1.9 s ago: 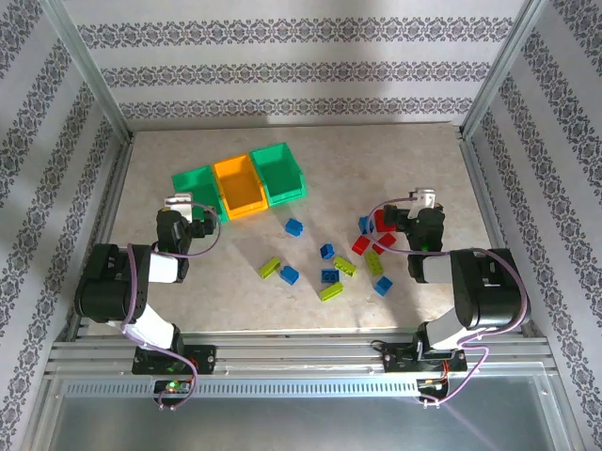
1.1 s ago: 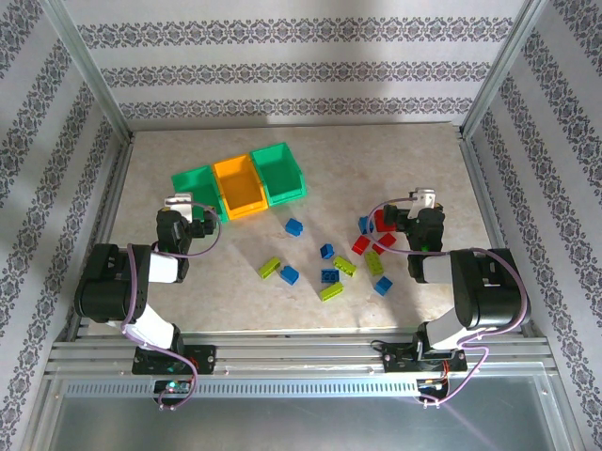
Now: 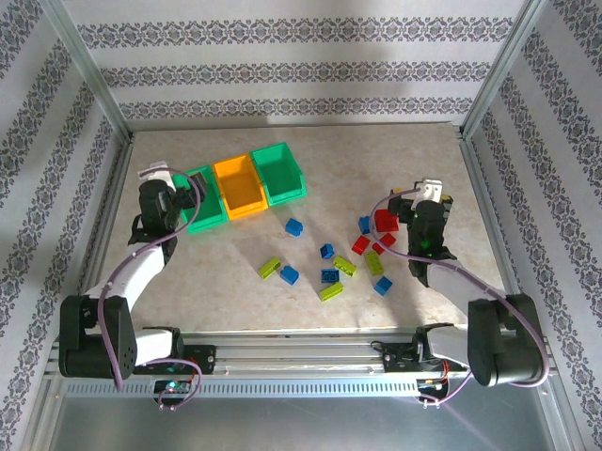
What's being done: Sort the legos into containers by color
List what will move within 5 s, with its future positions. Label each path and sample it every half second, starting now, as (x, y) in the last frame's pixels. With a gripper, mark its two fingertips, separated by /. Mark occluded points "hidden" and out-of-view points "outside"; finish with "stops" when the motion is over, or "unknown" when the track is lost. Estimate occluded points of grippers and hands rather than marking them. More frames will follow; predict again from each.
green plastic bin: (199, 199) (199, 199) (200, 199) (215, 199) (229, 205) stops
orange plastic bin: (240, 187) (240, 187) (240, 187) (258, 191) (270, 195) stops
green plastic bin: (278, 174) (278, 174) (278, 174) (298, 182) (309, 187) stops
robot's left gripper: (163, 184)/(196, 176) (201, 198)/(231, 189) (220, 205)/(235, 202) (237, 209)/(245, 207) (247, 215)/(258, 212) (241, 208)/(263, 203) (228, 197)/(259, 189) (214, 208)/(247, 200) stops
robot's right gripper: (400, 191)/(436, 195) (399, 199)/(435, 208) (400, 219)/(433, 233) (391, 229)/(420, 244) (388, 236)/(408, 248) (380, 235)/(398, 246) (379, 236)/(395, 245) (380, 242)/(393, 250) (381, 245)/(389, 250) (371, 223)/(379, 227) (320, 186)/(327, 187)

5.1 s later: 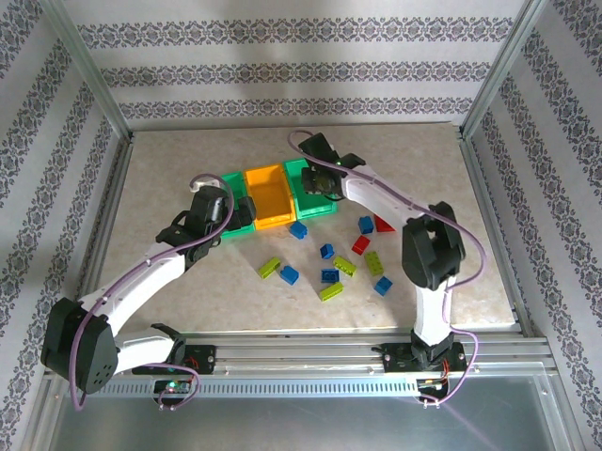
robot's left gripper: (215, 212)/(248, 205) (217, 213)/(249, 207) (231, 223)/(262, 219) (259, 231)/(289, 233) (282, 229)/(311, 235) (286, 229)/(312, 235) (290, 228)/(311, 234) (293, 229)/(313, 236) (302, 227)/(321, 233) (307, 227)/(321, 233) (302, 231)/(311, 235)
robot's right gripper: (313, 183)/(321, 184) (309, 193)/(316, 192) (307, 192)/(320, 191) (310, 175)/(326, 175) (343, 182)/(376, 188) (361, 189)/(395, 198) (367, 189)/(402, 200) (369, 193)/(403, 204) (369, 195)/(402, 206) stops

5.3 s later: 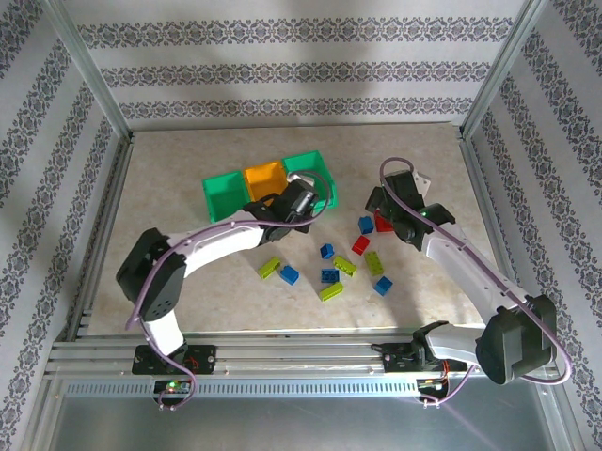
small red lego brick: (360, 245) (360, 245) (360, 245) (360, 245) (360, 245) (359, 245) (355, 245) (338, 224) hidden (316, 194) (319, 190)
robot's left gripper: (294, 209)/(304, 212) (267, 182)/(277, 184) (267, 192)/(278, 193) (263, 192)/(279, 194) (247, 184)/(272, 184) (226, 190)/(261, 190) (219, 194)/(255, 192) (218, 196)/(253, 193) (218, 196)/(253, 194) (218, 197)/(253, 193) (223, 200)/(257, 197)
robot's right gripper: (380, 200)/(412, 215) (387, 212)/(419, 228) (368, 225)/(398, 236) (355, 235)/(377, 242) (353, 243)/(372, 249) (351, 240)/(369, 245) (347, 241)/(361, 244) (334, 225)/(342, 226) (317, 182)/(325, 183) (312, 183)/(326, 182) (313, 182)/(331, 180)

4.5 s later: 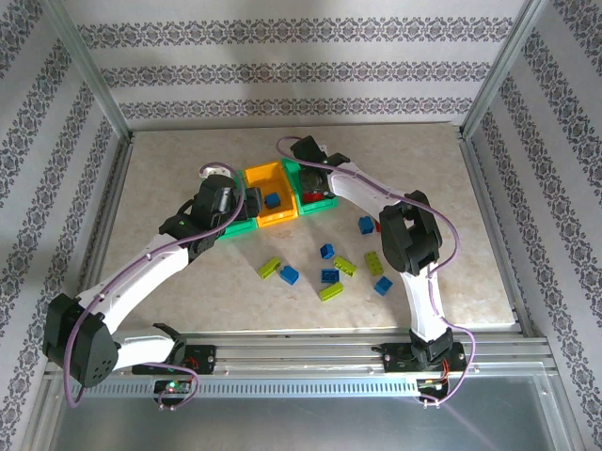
robot's left gripper: (218, 197)/(253, 193) (223, 199)/(257, 197) (247, 241)/(279, 246) (271, 275)/(298, 285) (277, 278)/(300, 287) (284, 269)/(304, 276) (284, 273)/(297, 278) (284, 264)/(297, 270) (266, 202)/(280, 205) (261, 169)/(274, 171) (258, 178)/(271, 180)
robot's right gripper: (312, 183)/(326, 182) (313, 182)/(330, 181) (328, 187)/(355, 188) (342, 197)/(376, 203) (351, 196)/(386, 204) (360, 198)/(395, 208) (363, 198)/(398, 208) (364, 197)/(399, 208) (374, 198)/(408, 211) (384, 199)/(417, 215) (388, 205)/(421, 222)

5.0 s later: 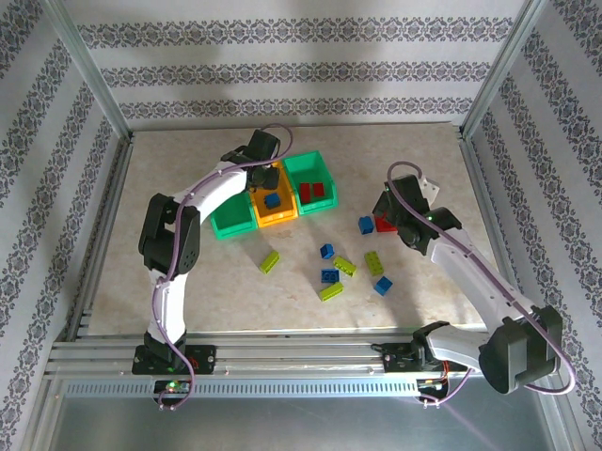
long red lego brick: (387, 225) (387, 225) (387, 225) (387, 225) (387, 225) (387, 225) (387, 225) (387, 225) (396, 231) stops
robot's left gripper: (258, 178)/(271, 180) (255, 179)/(273, 182) (247, 176)/(268, 179) (222, 189)/(256, 190) (212, 205)/(246, 203) stops
robot's right gripper: (388, 205)/(421, 222) (387, 216)/(417, 233) (384, 222)/(411, 236) (378, 220)/(406, 234) (373, 218)/(401, 230) (379, 219)/(405, 231) (379, 220)/(405, 232) (378, 222)/(403, 235) (392, 233)/(412, 243) (392, 231)/(411, 243) (388, 232)/(407, 244)

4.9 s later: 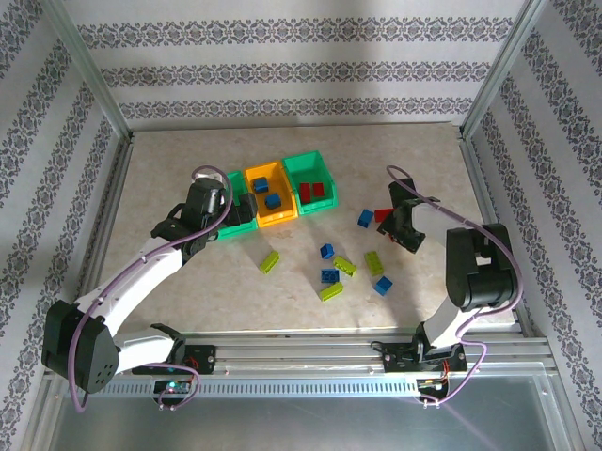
long red lego brick: (398, 232) hidden hidden hidden hidden (308, 181) stops
robot's left gripper: (217, 206)/(250, 201) (217, 206)/(250, 201) (217, 207)/(250, 202) (218, 207)/(251, 202) (218, 207)/(250, 202) (218, 207)/(250, 202) (245, 200)/(279, 202) (302, 208)/(332, 217) (351, 214)/(374, 225) (358, 216)/(374, 225) (353, 215)/(364, 221)
robot's right gripper: (388, 233)/(408, 245) (393, 234)/(404, 241) (385, 225)/(394, 229) (333, 185)/(342, 186) (311, 179)/(320, 179) (306, 175)/(322, 173) (321, 172)/(346, 172) (385, 198)/(417, 212) (408, 207)/(440, 226) stops

